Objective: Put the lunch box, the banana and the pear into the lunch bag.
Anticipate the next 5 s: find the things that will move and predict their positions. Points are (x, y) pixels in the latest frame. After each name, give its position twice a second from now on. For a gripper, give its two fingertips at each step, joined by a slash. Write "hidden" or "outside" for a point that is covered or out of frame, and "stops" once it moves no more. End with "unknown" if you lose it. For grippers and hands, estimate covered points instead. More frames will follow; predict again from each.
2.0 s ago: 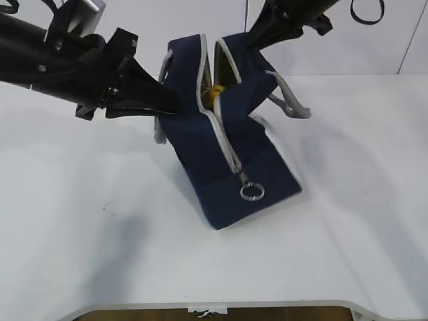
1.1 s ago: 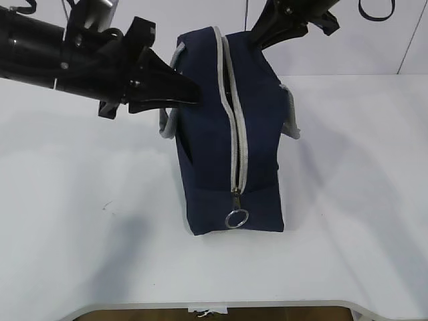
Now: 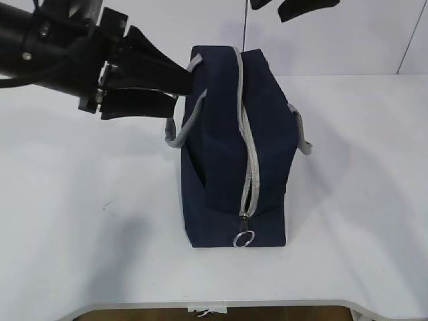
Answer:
robot's left gripper: (175, 107)/(190, 88) (104, 127)/(126, 118) (59, 136)/(87, 135) (51, 129)/(79, 129) stops
robot's right gripper: (254, 4)/(278, 15) outside (354, 44)/(388, 39) (372, 108)/(406, 96) (365, 139)/(399, 125) (315, 199)/(345, 174) (272, 256)/(295, 227) (245, 275)/(267, 250) (231, 260)/(253, 239) (223, 248)/(245, 228) (225, 245)/(247, 227)

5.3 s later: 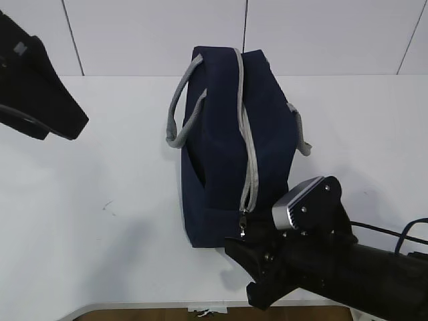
robot's right gripper: (228, 244)/(245, 229) (230, 241)/(243, 231) (234, 240)/(245, 232) (241, 244)/(252, 236) (240, 237)/(251, 230) (244, 244)/(250, 240) (244, 242)/(249, 238) (247, 240)/(247, 240) (253, 242)/(253, 242) (253, 238)/(253, 238) (248, 203)/(248, 203)

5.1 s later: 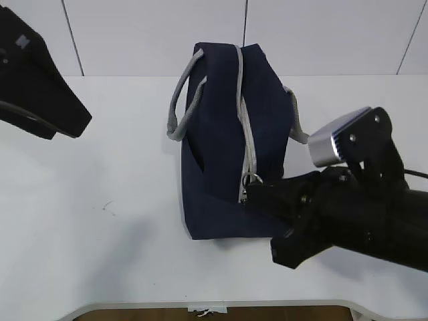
navy lunch bag with grey handles: (234, 141) (230, 134) (220, 123) (212, 112) (210, 108) (204, 115) (192, 126) (181, 137) (174, 148) (173, 151) (170, 152)
robot's left gripper: (58, 129)/(82, 127) (58, 129)/(82, 127) (70, 124)/(93, 123) (121, 99)/(143, 99) (157, 89)/(179, 88) (176, 98)/(177, 98) (142, 119)/(142, 120) (118, 131)/(119, 132) (109, 140)/(109, 140) (104, 141)/(104, 141) (99, 132)/(99, 132)
robot's right gripper: (249, 194)/(249, 194) (234, 113)/(234, 113) (217, 52)/(217, 52) (203, 13)/(203, 13) (202, 10)/(202, 10) (203, 13)/(203, 13) (217, 4)/(217, 4) (228, 16)/(228, 16) (248, 34)/(248, 34) (258, 44)/(258, 44) (261, 49)/(261, 49)

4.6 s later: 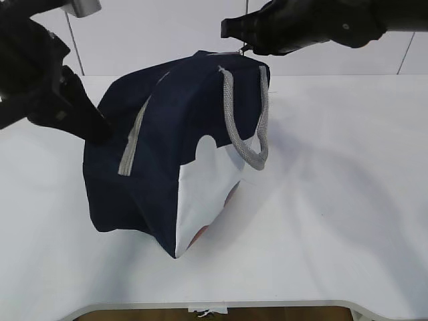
navy lunch bag with grey handles: (173, 151) (169, 153) (165, 159) (166, 175) (162, 184) (159, 187) (155, 189) (150, 185) (150, 178) (152, 170) (152, 169)
robot's left gripper: (104, 138)/(104, 138) (98, 133)/(99, 133) (94, 137)/(94, 137) (84, 136)/(94, 147) (103, 62)/(125, 71) (144, 102)/(165, 106) (164, 114)/(166, 114) (160, 114)/(160, 114) (150, 83)/(151, 83) (149, 79)/(149, 79) (149, 79)/(149, 79)
robot's right gripper: (260, 44)/(260, 44) (261, 50)/(261, 50) (258, 65)/(258, 65) (256, 79)/(256, 79) (242, 66)/(242, 66) (233, 71)/(233, 71) (231, 72)/(231, 72) (231, 70)/(231, 70) (242, 67)/(242, 67) (244, 107)/(244, 107) (244, 110)/(244, 110)

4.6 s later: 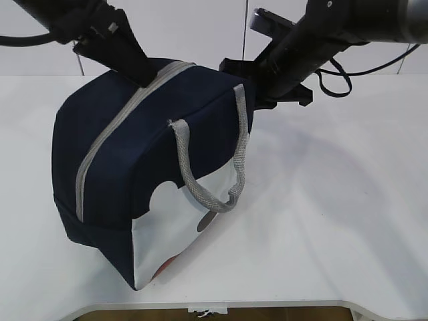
navy lunch bag with grey handles: (152, 169) (152, 169) (151, 169) (150, 170) (146, 173) (143, 177) (144, 179) stops
robot's left gripper: (149, 79)/(149, 79) (149, 79)/(149, 79) (148, 80)/(148, 80) (153, 90)/(154, 90) (159, 107)/(160, 107) (127, 100)/(145, 106) (106, 54)/(128, 60) (60, 4)/(86, 11) outside outside outside
robot's right gripper: (244, 109)/(244, 109) (244, 110)/(244, 110) (235, 97)/(257, 103) (257, 82)/(282, 83) (263, 84)/(288, 83) (270, 53)/(297, 52) (286, 4)/(316, 5) (318, 22)/(351, 22) (409, 75)/outside outside outside

